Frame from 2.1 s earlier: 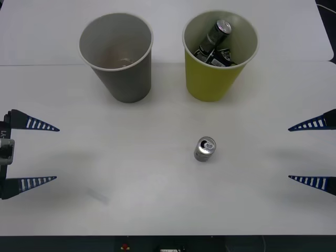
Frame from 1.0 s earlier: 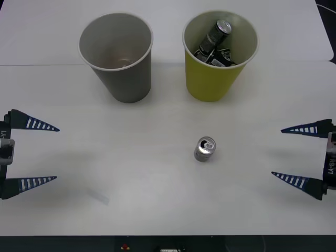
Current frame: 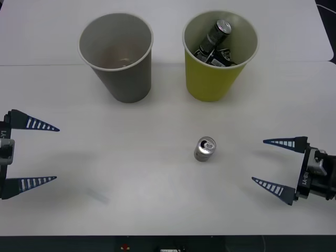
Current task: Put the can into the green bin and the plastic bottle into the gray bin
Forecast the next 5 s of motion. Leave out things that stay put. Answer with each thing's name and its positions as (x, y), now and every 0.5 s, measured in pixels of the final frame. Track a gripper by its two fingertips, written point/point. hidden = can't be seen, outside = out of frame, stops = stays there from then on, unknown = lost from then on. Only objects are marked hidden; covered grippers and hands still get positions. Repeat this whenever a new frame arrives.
black Pepsi can: (205, 149) (205, 149) (205, 149) (205, 149) (205, 149) (205, 149) (206, 148) (214, 148) (230, 150) (248, 151) (266, 150)
robot's right gripper: (255, 177)/(265, 143) (241, 176)/(251, 145) (220, 173)/(231, 142) (203, 168)/(216, 139) (193, 163)/(207, 134) (191, 157)/(202, 136) (196, 144)/(197, 143) (202, 143)/(203, 142) (220, 147)/(221, 145) (237, 146)/(238, 144) (254, 146)/(255, 144)

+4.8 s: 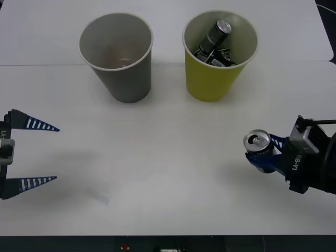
black Pepsi can: (261, 151) (272, 145) (278, 114) (269, 68) (258, 36) (247, 21) (238, 23) (226, 44) (229, 51) stops
black soda can with silver end: (215, 37) (215, 37) (215, 37) (215, 37) (215, 37) (215, 37) (215, 37) (219, 38) (223, 40) stops
robot's right gripper: (248, 146)/(249, 144) (261, 141)/(262, 139) (264, 108)/(265, 106) (255, 63)/(257, 61) (245, 29)/(247, 27) (236, 12)/(238, 11) (228, 22)/(230, 21) (215, 19)/(231, 8) (210, 22)/(237, 3) (206, 15)/outside (204, 27)/(231, 6)

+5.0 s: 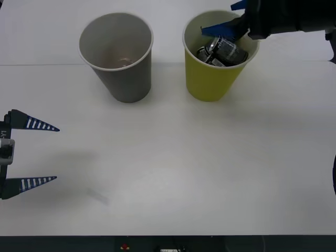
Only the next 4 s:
robot's right gripper: (204, 27)/(231, 6) (209, 56)/(234, 30) (215, 97)/(234, 64) (222, 128)/(238, 92) (237, 150)/(249, 112) (256, 164)/(264, 124) (270, 173)/(274, 130) (279, 179)/(280, 135) (280, 178)/(282, 135)

